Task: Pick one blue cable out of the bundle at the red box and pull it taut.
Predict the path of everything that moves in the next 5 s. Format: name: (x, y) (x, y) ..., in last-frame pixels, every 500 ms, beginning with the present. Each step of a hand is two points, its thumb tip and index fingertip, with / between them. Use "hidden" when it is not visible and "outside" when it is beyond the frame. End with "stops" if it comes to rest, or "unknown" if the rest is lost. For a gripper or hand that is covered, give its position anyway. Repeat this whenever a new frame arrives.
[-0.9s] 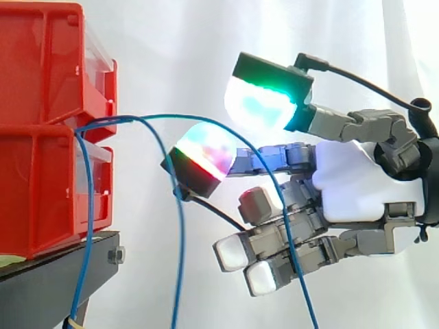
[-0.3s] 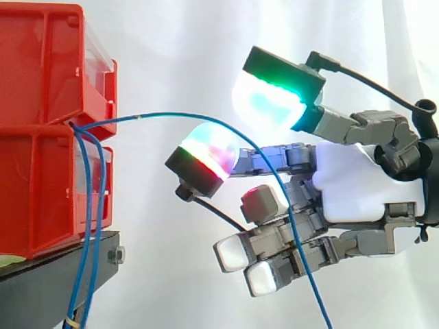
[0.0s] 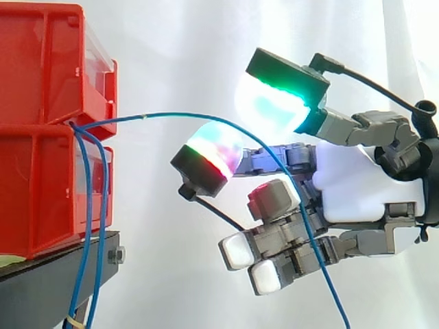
five-fingered robot hand: (259, 127)/(224, 129) (255, 130)/(230, 129) (251, 128)/(231, 128) (250, 129)/(232, 128) (250, 128)/(231, 127) (251, 123)/(231, 126) (253, 112)/(232, 127) (247, 126)/(232, 127) (249, 125)/(232, 127) (253, 116)/(232, 127) (250, 128)/(233, 127)

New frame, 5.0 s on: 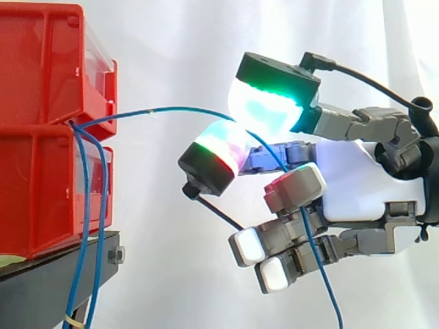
blue cable: (263, 143) (263, 145) (236, 184) (222, 207) stops
five-fingered robot hand: (250, 128)/(233, 127) (251, 132)/(233, 130) (270, 207)/(248, 200) (278, 247)/(255, 237) (277, 249)/(255, 239) stops

